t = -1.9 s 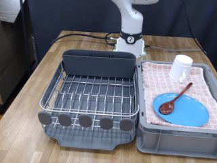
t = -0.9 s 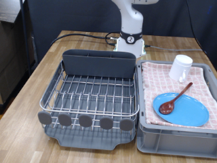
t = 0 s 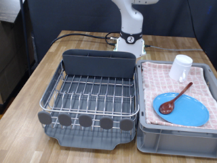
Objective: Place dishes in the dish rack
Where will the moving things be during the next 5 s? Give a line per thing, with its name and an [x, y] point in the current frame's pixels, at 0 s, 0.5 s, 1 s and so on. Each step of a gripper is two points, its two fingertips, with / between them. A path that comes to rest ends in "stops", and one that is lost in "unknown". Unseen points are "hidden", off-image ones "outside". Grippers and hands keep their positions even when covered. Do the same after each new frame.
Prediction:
brown wooden spoon: [174, 100] [174, 100] [174, 100] [174, 100] [174, 100] [174, 100] [174, 100] [174, 100] [174, 100] [175, 100] [180, 100]
gripper: outside [182, 15]/[210, 20] [178, 47]/[205, 52] [178, 55]/[205, 60] [175, 66]/[200, 73] [173, 77]/[198, 84] [172, 87]/[196, 93] [172, 90]/[195, 97] [172, 93]/[195, 100] [175, 95]/[191, 100] [182, 97]/[185, 98]

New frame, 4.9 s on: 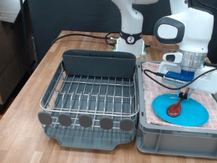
brown wooden spoon: [180, 102] [183, 96] [185, 84] [182, 69] [166, 59] [154, 50] [148, 46] [141, 41] [134, 38] [129, 40] [122, 44]
gripper: [181, 97]/[186, 98] [184, 94]/[186, 95] [189, 81]/[192, 82] [184, 62]/[187, 63] [172, 57]/[174, 59] [157, 50]/[158, 51] [152, 46]/[153, 47] [144, 38]/[145, 39] [136, 38]/[137, 38] [133, 38]/[133, 39] [126, 41]/[126, 42]

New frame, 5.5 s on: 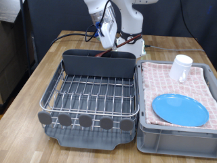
brown wooden spoon: [115, 48] [111, 52] stops
gripper: [116, 48]/[116, 49] [112, 53]/[112, 54] [113, 51]/[112, 57] [120, 47]/[118, 57] [126, 34]/[124, 44] [134, 29]/[139, 39] [136, 36]/[145, 45] [152, 43]/[167, 52] [169, 46]/[188, 56] [175, 58]/[195, 68] [169, 72]/[186, 80]

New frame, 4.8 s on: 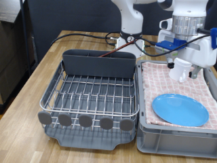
blue plastic plate: [180, 110] [180, 110] [180, 110] [180, 110] [180, 110] [180, 110] [181, 110] [182, 110] [186, 110] [188, 109] [190, 108]
gripper: [172, 68]/[191, 76] [166, 75]/[182, 82] [165, 77]/[183, 82] [161, 82]/[178, 87] [157, 88]/[174, 92] [157, 91]/[175, 94] [159, 94]/[177, 97] [161, 96]/[180, 100] [164, 97]/[179, 100] [170, 98]/[174, 98] [172, 97]/[174, 97]

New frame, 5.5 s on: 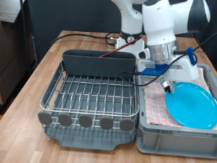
blue plastic plate: [192, 106] [183, 98] [178, 85] [182, 66] [171, 56] [143, 47] [115, 40] [100, 37] [88, 35] [77, 36] [70, 47]
gripper: [170, 92]/[171, 92] [163, 81]/[164, 81] [162, 67]/[162, 67] [168, 46]/[168, 47] [166, 39]/[167, 40] [136, 25]/[137, 25] [101, 16]/[102, 16] [97, 16]/[98, 16] [81, 12]/[82, 13] [68, 11]/[69, 12] [62, 27]/[62, 27]

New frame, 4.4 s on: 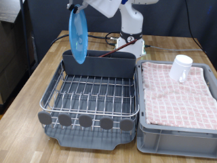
blue plastic plate: [78, 34] [70, 44] [70, 59] [70, 69] [70, 73] [70, 77] [71, 81] [69, 85] stops
gripper: [70, 11]/[71, 11] [62, 23]/[63, 23] [62, 40]/[63, 41] [63, 50]/[64, 50] [63, 55]/[64, 56] [63, 59]/[64, 59] [66, 62]/[66, 63] [66, 62]/[70, 64] [65, 60]/[83, 66] [66, 52]/[91, 58] [70, 37]/[97, 42]

